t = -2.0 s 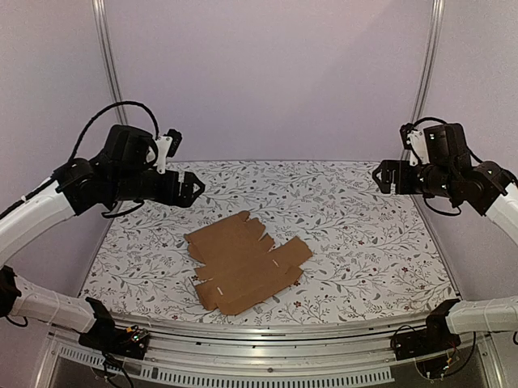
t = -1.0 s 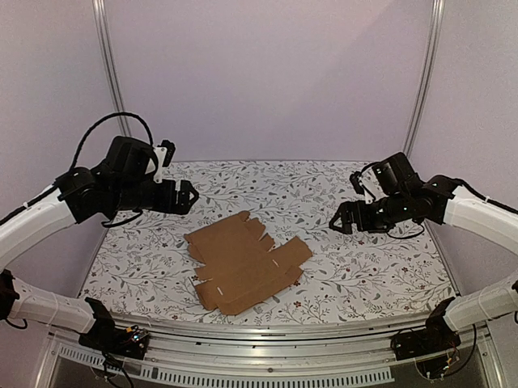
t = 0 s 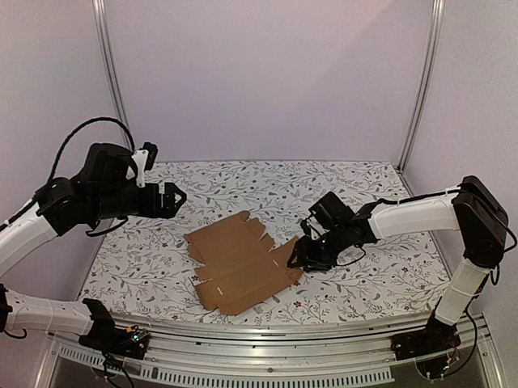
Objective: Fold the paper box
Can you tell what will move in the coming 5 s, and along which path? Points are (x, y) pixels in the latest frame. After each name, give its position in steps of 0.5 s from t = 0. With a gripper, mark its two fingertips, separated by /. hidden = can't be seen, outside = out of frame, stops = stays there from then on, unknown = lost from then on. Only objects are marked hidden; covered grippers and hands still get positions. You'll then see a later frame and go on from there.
brown cardboard box blank: (244, 264) (244, 264) (248, 264) (258, 268) (273, 279) (273, 271) (271, 263) (270, 254) stops
robot's left gripper: (154, 195)/(186, 197) (154, 197)/(185, 198) (154, 197)/(185, 199) (160, 193)/(191, 196) (167, 194)/(198, 198) (186, 192)/(215, 200) (207, 168)/(230, 178) (238, 167)/(252, 178) (253, 168)/(261, 179) (268, 180)/(273, 187) (273, 185)/(273, 186)
robot's right gripper: (288, 265)/(303, 268) (292, 269)/(297, 271) (298, 267)/(299, 267) (312, 258)/(312, 258) (324, 249)/(324, 248) (315, 229)/(315, 228) (306, 220)/(305, 219) (306, 208)/(306, 207) stops

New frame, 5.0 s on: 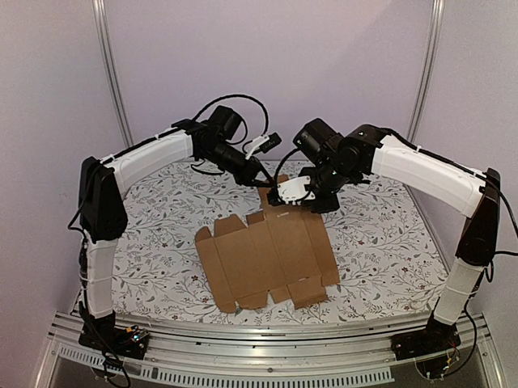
robot's left gripper: (273, 185)/(273, 185) (271, 188)/(271, 189) (253, 186)/(254, 186) (239, 195)/(240, 195) (233, 192)/(233, 192) (233, 193)/(233, 194) (233, 195)/(233, 195) (233, 196)/(233, 196) stops
robot's right gripper: (304, 205)/(304, 205) (307, 202)/(306, 187) (332, 182)/(345, 151) (330, 180)/(353, 164) (317, 209)/(330, 200) (310, 208)/(320, 200) (310, 218)/(316, 213) (311, 222)/(314, 218) (308, 227)/(311, 224) (310, 228)/(312, 225) (307, 232)/(310, 227)

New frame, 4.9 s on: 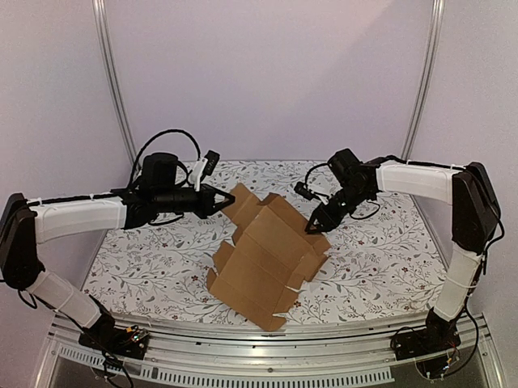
brown cardboard box blank: (266, 255) (268, 257) (268, 258) (267, 258) (265, 256) (263, 255) (261, 265) (258, 269) (256, 267) (253, 265) (252, 266)
robot's left gripper: (233, 199)/(234, 199) (235, 200)/(236, 200) (236, 202)/(237, 202) (236, 202)/(236, 202) (231, 199)/(235, 201) (222, 190)/(231, 193) (244, 192)/(244, 192) (254, 208)/(255, 208) (261, 217)/(262, 217) (262, 214)/(263, 215) (239, 214)/(240, 214)
robot's right gripper: (307, 232)/(310, 227) (306, 233)/(311, 225) (306, 232)/(310, 224) (306, 234)/(307, 232) (308, 232)/(308, 232) (306, 234)/(306, 234) (301, 237)/(301, 236) (299, 241)/(300, 240) (297, 237)/(298, 237) (296, 239)/(296, 238) (297, 243)/(297, 242)

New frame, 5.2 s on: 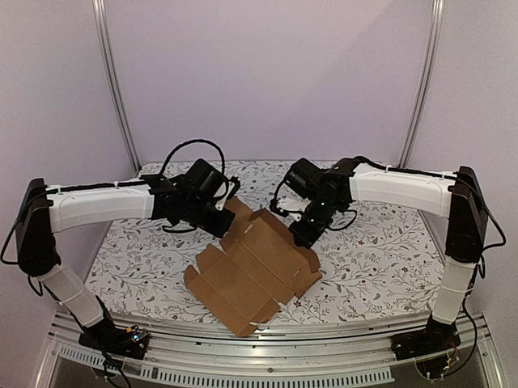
brown cardboard box blank: (251, 266) (249, 268) (250, 270) (253, 274) (257, 270) (272, 263) (278, 263) (280, 268) (282, 269) stops
robot's left gripper: (227, 224)/(228, 225) (224, 233)/(224, 234) (231, 240)/(231, 241) (236, 263)/(236, 263) (234, 231)/(234, 232) (208, 198)/(209, 199) (200, 205)/(201, 205) (222, 228)/(226, 228) (230, 235)/(234, 237) (238, 243)/(242, 245) (243, 247)/(248, 249)
robot's right gripper: (297, 244)/(298, 244) (296, 245)/(296, 245) (296, 247)/(296, 247) (297, 248)/(297, 248) (298, 244)/(298, 244) (305, 228)/(305, 228) (301, 226)/(301, 225) stops

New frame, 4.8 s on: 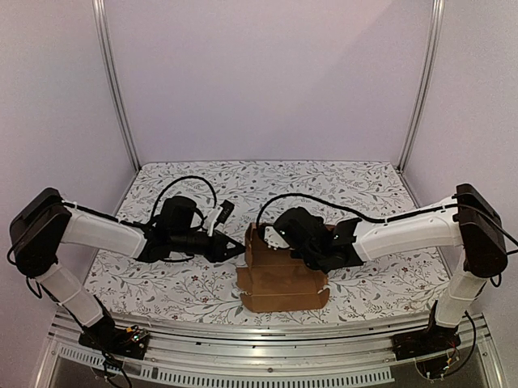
brown cardboard box blank: (284, 267) (285, 271) (286, 273) (284, 277) (284, 280) (284, 282) (285, 285) (281, 287) (281, 292) (287, 298) (293, 304)
robot's left gripper: (241, 247)/(245, 250) (248, 247)/(252, 251) (251, 255)/(257, 259) (246, 251)/(252, 256) (247, 253)/(254, 258) (249, 259)/(256, 264) (253, 257)/(261, 262) (254, 257)/(256, 258) (255, 257)/(256, 258) (263, 255)/(264, 256) (283, 263)/(283, 264)
robot's right gripper: (299, 226)/(299, 225) (298, 231)/(298, 230) (297, 233)/(298, 233) (297, 237)/(297, 237) (299, 243)/(299, 242) (301, 245)/(301, 245) (303, 249)/(303, 249) (304, 250)/(304, 249) (291, 262)/(300, 241) (301, 243)/(323, 221) (306, 224)/(306, 224)

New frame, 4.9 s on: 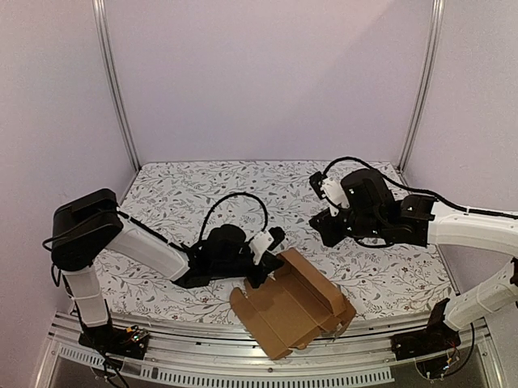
robot's left gripper: (281, 262)/(282, 262) (287, 262)/(287, 263) (288, 262)/(289, 263) (287, 268)/(289, 271) (290, 268)/(292, 271) (297, 266)/(299, 269) (301, 268)/(304, 274) (306, 265)/(309, 273) (310, 266)/(311, 269) (309, 267)/(309, 268) (306, 266)/(306, 267)
robot's right gripper: (311, 223)/(313, 221) (289, 237)/(289, 236) (288, 249)/(288, 248) (285, 254)/(285, 254) (285, 253)/(285, 253) (288, 253)/(288, 253) (291, 255)/(292, 255) (294, 257)/(294, 256) (295, 257)/(296, 257) (297, 255)/(304, 255) (307, 258)/(310, 258)

